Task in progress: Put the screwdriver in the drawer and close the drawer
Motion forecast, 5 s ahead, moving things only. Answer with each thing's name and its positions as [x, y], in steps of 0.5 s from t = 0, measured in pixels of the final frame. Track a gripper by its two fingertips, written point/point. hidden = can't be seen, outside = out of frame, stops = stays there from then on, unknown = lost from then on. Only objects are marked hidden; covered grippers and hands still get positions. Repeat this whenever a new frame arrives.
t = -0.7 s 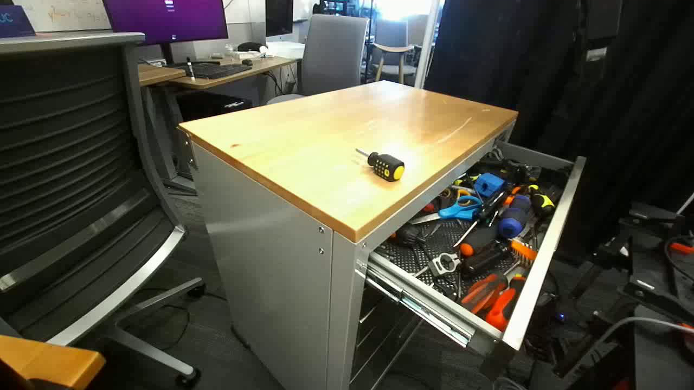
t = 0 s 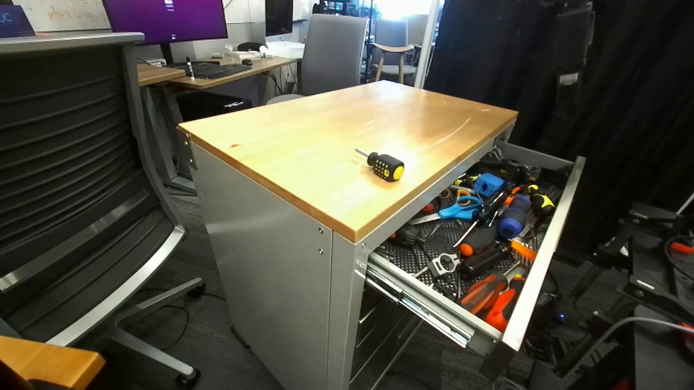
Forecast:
stubby black and yellow screwdriver: [383, 166] [383, 166] [383, 166] [385, 163] [405, 159] [464, 167] [497, 179] [491, 195] [485, 211] [460, 213] hidden
metal tool drawer: [480, 241] [480, 241] [480, 241] [480, 241] [480, 241] [480, 241] [480, 241] [480, 241] [480, 241] [466, 234] [439, 222]
gripper: [570, 87]/[566, 103] [481, 161]/[457, 189] [423, 159]/[383, 185] [406, 158]/[376, 176] [402, 169]/[388, 179] [467, 194]/[463, 199] [505, 185]/[492, 207] [552, 187]/[535, 232] [600, 244]/[603, 285] [573, 273]/[571, 286] [499, 265]/[499, 265]

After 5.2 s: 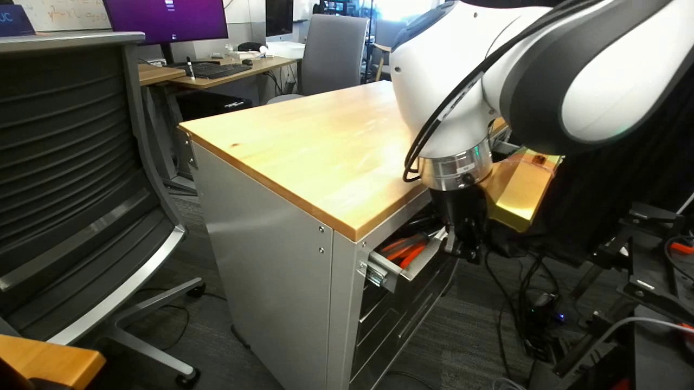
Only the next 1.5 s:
metal tool drawer: [427, 217] [422, 214] [416, 212] [412, 210]
gripper: [475, 260]/[475, 261] [434, 263]/[434, 263] [414, 249]/[414, 250] [415, 245]/[411, 249]

